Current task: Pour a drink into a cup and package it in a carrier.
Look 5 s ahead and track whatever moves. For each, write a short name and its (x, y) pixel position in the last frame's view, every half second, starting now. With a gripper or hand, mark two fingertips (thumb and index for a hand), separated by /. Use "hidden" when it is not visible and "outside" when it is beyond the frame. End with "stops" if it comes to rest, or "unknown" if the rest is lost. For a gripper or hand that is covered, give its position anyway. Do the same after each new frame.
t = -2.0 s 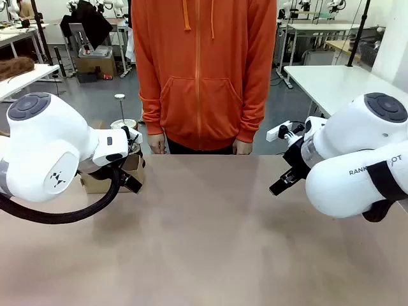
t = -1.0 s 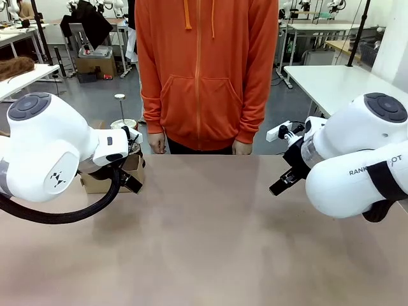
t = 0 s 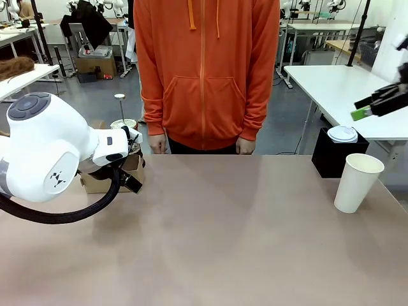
glass French press: (127, 140) (127, 140) (127, 140) (127, 140) (127, 141) (127, 142) (127, 142) (127, 143) (129, 139) (125, 94) (121, 82)
hand on the left: (165, 152)/(161, 156) (131, 123)/(122, 123) (128, 119)/(124, 122) (129, 119)/(124, 123) (130, 120)/(125, 124) (131, 122)/(126, 126) (132, 124)/(127, 128) (132, 124)/(127, 128) (133, 120)/(127, 124) outside outside
hand on the right: (237, 152)/(241, 155) (159, 100)/(153, 94) (108, 103)/(97, 104) (108, 107)/(94, 110) (109, 112)/(95, 115) (110, 118)/(97, 120) (114, 122)/(101, 123) (115, 124)/(103, 123) (121, 119)/(108, 117) (118, 67)/(104, 67) (116, 53)/(99, 53)
robot's right gripper: (354, 108)/(350, 117) (368, 120)/(372, 128) (369, 124)/(374, 132) (395, 123)/(401, 132) (406, 147)/outside (393, 168)/(397, 184) (372, 178)/(375, 194) (360, 179)/(362, 194) (350, 175)/(351, 189) (340, 174)/(340, 187) (339, 176)/(339, 186)

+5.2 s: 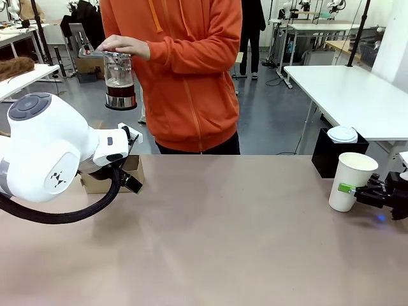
white paper cup: (351, 181) (330, 157) (278, 140) (249, 139) (248, 142) stops
glass French press: (120, 80) (143, 75) (168, 72) (190, 79) (206, 91) (218, 104) (221, 110) (222, 112) (223, 110) (224, 110) (222, 113)
hand on the left: outside outside (157, 55)/(152, 64) (179, 56)/(177, 67) (198, 67)/(196, 78) (214, 79)/(212, 89) (225, 87)/(221, 94) (233, 91)/(227, 96) (238, 91)/(232, 96) (238, 91)/(234, 95) (232, 92)/(226, 97)
hand on the right: (115, 51)/(97, 50) (141, 46)/(125, 44) (172, 41)/(155, 37) (195, 47)/(180, 41) (207, 57)/(207, 56) (219, 67)/(233, 73) (227, 77)/(242, 88) (232, 82)/(247, 98) (235, 84)/(252, 102) (236, 84)/(252, 102) (232, 82)/(246, 98)
robot's right gripper: (339, 175)/(340, 186) (327, 148)/(326, 157) (262, 136)/(256, 142) (244, 136)/(234, 141) (244, 140)/(234, 145) stops

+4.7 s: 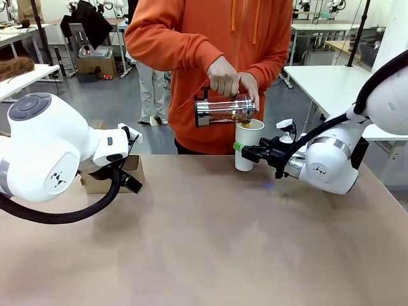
glass French press: (224, 110) (221, 116) (210, 117) (154, 131) (118, 142) stops
hand on the left: (238, 91)/(234, 95) (227, 93)/(221, 99) (200, 91)/(197, 104) (157, 108)/(152, 116) (129, 120)/(123, 125) (126, 121)/(116, 121) (144, 146)/(138, 149) (168, 151)/(166, 154) (193, 148)/(193, 152) (217, 146)/(220, 150) (229, 140)/(231, 160)
hand on the right: (236, 84)/(252, 101) (229, 80)/(242, 96) (203, 75)/(209, 82) (154, 100)/(151, 102) (121, 118)/(111, 118) (138, 119)/(130, 116) (220, 127)/(221, 131) (264, 127)/(268, 133) (295, 124)/(300, 131) (327, 120)/(332, 129) (287, 119)/(291, 128)

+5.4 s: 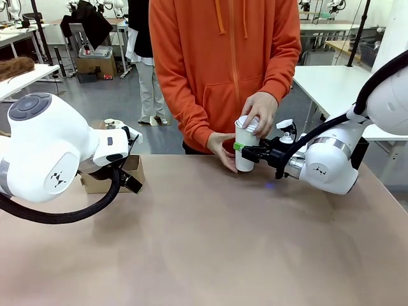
white paper cup: (248, 143) (247, 145) (247, 146) (248, 146) (248, 146) (248, 146) (248, 146) (258, 128) (283, 83) (294, 63) (297, 60)
glass French press: (117, 144) (117, 144) (117, 144) (117, 144) (117, 144) (117, 144) (117, 144) (117, 144) (125, 140) (182, 130) (250, 98)
white plastic lid: (249, 123) (250, 127) (251, 128) (251, 128) (251, 127) (251, 127) (251, 127) (260, 108) (287, 57) (300, 31) (303, 27)
hand on the left: (237, 135)/(237, 171) (238, 136)/(238, 171) (238, 136)/(238, 172) (222, 138)/(223, 164) (185, 146)/(185, 154) (162, 152)/(158, 157) (152, 148)/(150, 154) (129, 127)/(120, 128) (131, 118)/(121, 119) (175, 107)/(173, 119) (242, 84)/(239, 94)
hand on the right: (241, 117)/(244, 128) (236, 120)/(241, 133) (235, 124)/(243, 136) (247, 124)/(256, 135) (265, 122)/(273, 131) outside (260, 140)/(262, 147) (260, 148)/(263, 153) (257, 147)/(256, 151) (246, 133)/(245, 137) (243, 116)/(244, 119)
robot's right gripper: (244, 140)/(234, 145) (245, 141)/(234, 146) (245, 142)/(235, 147) (245, 142)/(235, 146) (245, 141)/(234, 146) (245, 141)/(234, 146) (245, 141)/(234, 146) (251, 128)/(242, 134) (277, 79)/(268, 84) (288, 55)/(279, 60) (288, 58)/(280, 63)

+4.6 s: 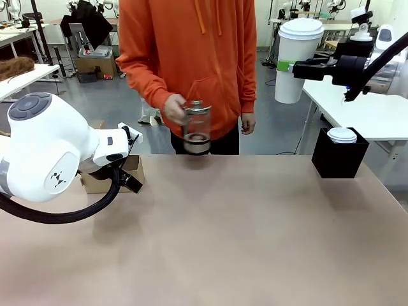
glass French press: (196, 128) (264, 90) (301, 70) hidden hidden hidden hidden hidden hidden hidden hidden
cardboard cup carrier: (112, 169) (112, 169) (112, 169) (112, 169) (112, 169) (112, 169) (112, 169) (112, 169) (112, 168) (113, 166) (117, 155)
white lidded paper cup: hidden hidden hidden (92, 160) (92, 160) (92, 160) (92, 160) (92, 160) (91, 160) (92, 158) (96, 147)
hand on the left: (186, 104)/(186, 119) (256, 79)/(252, 88) (289, 62)/(287, 71) outside outside outside outside outside outside outside outside
hand on the right: (244, 129)/(243, 133) (243, 112)/(244, 115) outside outside outside outside outside outside outside outside outside
robot's left gripper: (139, 191)/(118, 177) (139, 191)/(118, 177) (139, 191)/(118, 177) (135, 180)/(113, 167) (126, 131)/(96, 124) (119, 116)/(88, 115) (115, 127)/(91, 127) (106, 130)/(91, 130) (104, 131)/(101, 132) (104, 131)/(104, 132) (103, 124)/(102, 124)

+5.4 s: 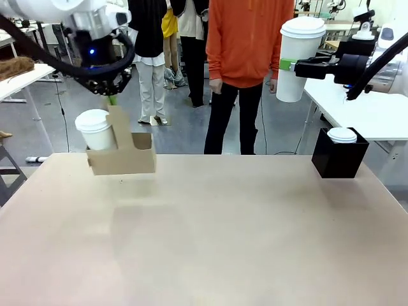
white paper cup: (298, 60) (298, 60) (298, 60) (298, 60) (298, 60) (298, 60) (276, 82) (265, 112) (262, 126) (252, 136) (240, 148)
white plastic lid: (303, 27) (303, 27) (303, 27) (303, 27) (303, 27) (303, 27) (280, 52) (269, 86) (266, 101) (255, 111) (243, 122)
cardboard cup carrier: (121, 147) (166, 162) (186, 184) (206, 206) stops
white lidded paper cup: (99, 138) (143, 154) (165, 176) (186, 198) stops
hand on the left: (221, 91)/(218, 94) (192, 95)/(190, 98) (189, 99)/(187, 102) (186, 103)/(183, 106) (173, 116)/(170, 120) (167, 129)/(165, 133) (176, 135)/(173, 139) (177, 146)/(174, 150) (173, 154)/(168, 159) stops
hand on the right: (271, 90)/(272, 93) (245, 94)/(244, 98) (244, 102)/(245, 106) (244, 110)/(246, 114) (240, 110)/(242, 114) (233, 116)/(235, 120) (246, 134)/(245, 138) outside outside outside outside
robot's left gripper: (117, 104)/(117, 104) (171, 118)/(171, 118) (205, 152)/(204, 152) (208, 168)/(208, 168) (209, 167)/(208, 167) (222, 165)/(195, 164) (219, 142)/(192, 143) (182, 120)/(153, 118) (148, 120)/(129, 114) (144, 121)/(126, 114) (120, 135)/(110, 121)
robot's right gripper: (288, 57)/(280, 62) (288, 57)/(280, 62) (288, 57)/(280, 62) (288, 57)/(280, 62) (288, 57)/(280, 62) (288, 57)/(280, 62) (264, 77)/(262, 84) (248, 112)/(255, 123) (245, 126)/(255, 138) (241, 130)/(252, 142) (223, 145)/(236, 157)

